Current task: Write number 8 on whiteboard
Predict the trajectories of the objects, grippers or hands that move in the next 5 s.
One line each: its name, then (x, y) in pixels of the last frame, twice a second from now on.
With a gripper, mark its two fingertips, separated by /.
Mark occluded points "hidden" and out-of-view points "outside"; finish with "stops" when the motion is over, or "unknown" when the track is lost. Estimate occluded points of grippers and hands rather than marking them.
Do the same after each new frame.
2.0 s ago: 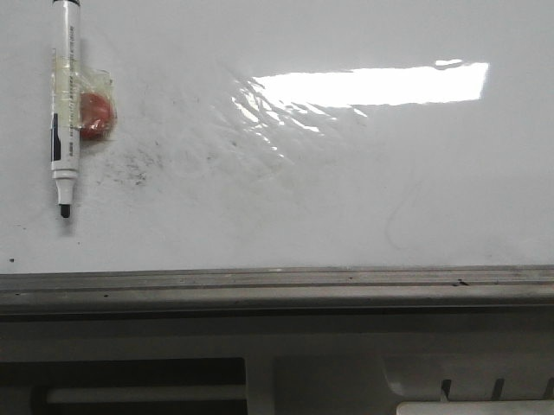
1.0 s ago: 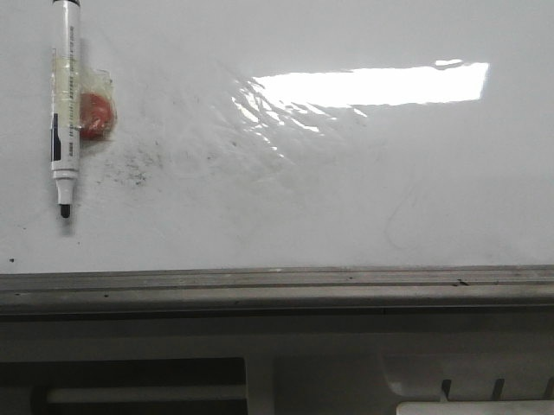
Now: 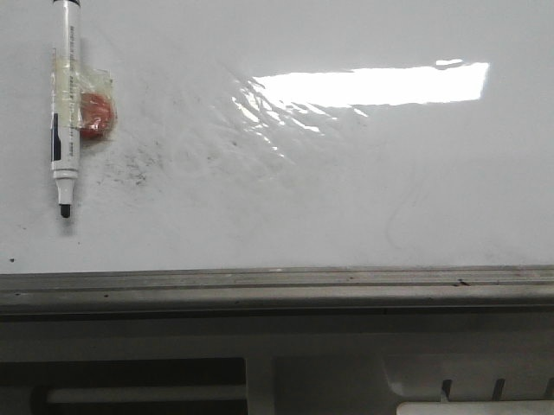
white marker with red magnet: (73, 105) (73, 105) (73, 105) (73, 105) (73, 105) (73, 105) (85, 107) (141, 118) (197, 133) (207, 102) (206, 58)
left gripper: outside outside outside outside (16, 118)/(3, 114) (48, 126)/(32, 123) (98, 144)/(77, 138) (135, 171)/(113, 156) (178, 192)/(156, 159) outside outside
right gripper: outside outside outside outside outside outside outside (496, 135)/(511, 138) (252, 82)/(321, 86) outside outside

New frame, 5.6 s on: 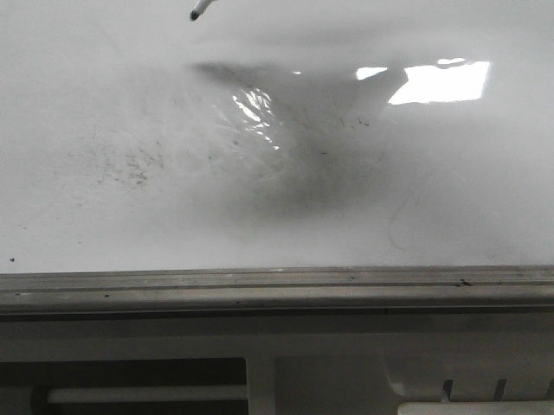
white marker with red magnet: (204, 5) (232, 11) (259, 16) (266, 17) (246, 40) (233, 108) (231, 122) (219, 120) (154, 105) (102, 98) (105, 118)
left gripper: outside outside outside outside outside (187, 168)/(156, 130) (199, 183)/(172, 149) (200, 193)/(178, 166) (151, 169)/(127, 159) (114, 153)/(89, 157) (118, 147)/(88, 159)
right gripper: outside outside outside outside outside (220, 95)/(242, 88) (218, 99)/(242, 91) (212, 103)/(247, 95) (190, 105)/(269, 102) (172, 107)/(287, 107) (176, 102)/(276, 104)

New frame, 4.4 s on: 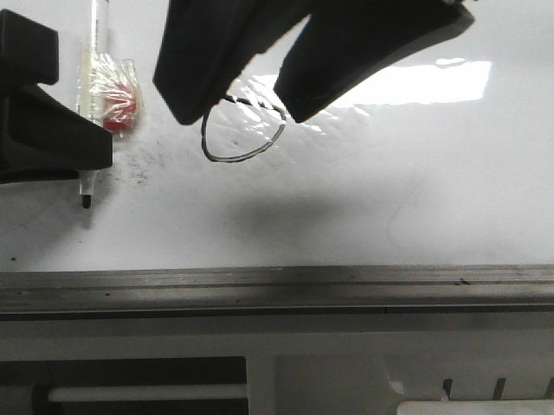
white marker with red magnet: (101, 93) (105, 118) (105, 119) stops
left gripper: (112, 150)/(87, 154) (123, 161)/(97, 168) (98, 92)/(50, 126) outside outside outside outside outside outside outside outside
right gripper: (173, 107)/(287, 107) (166, 105)/(284, 107) (216, 88)/(242, 93) outside outside outside outside outside outside outside outside

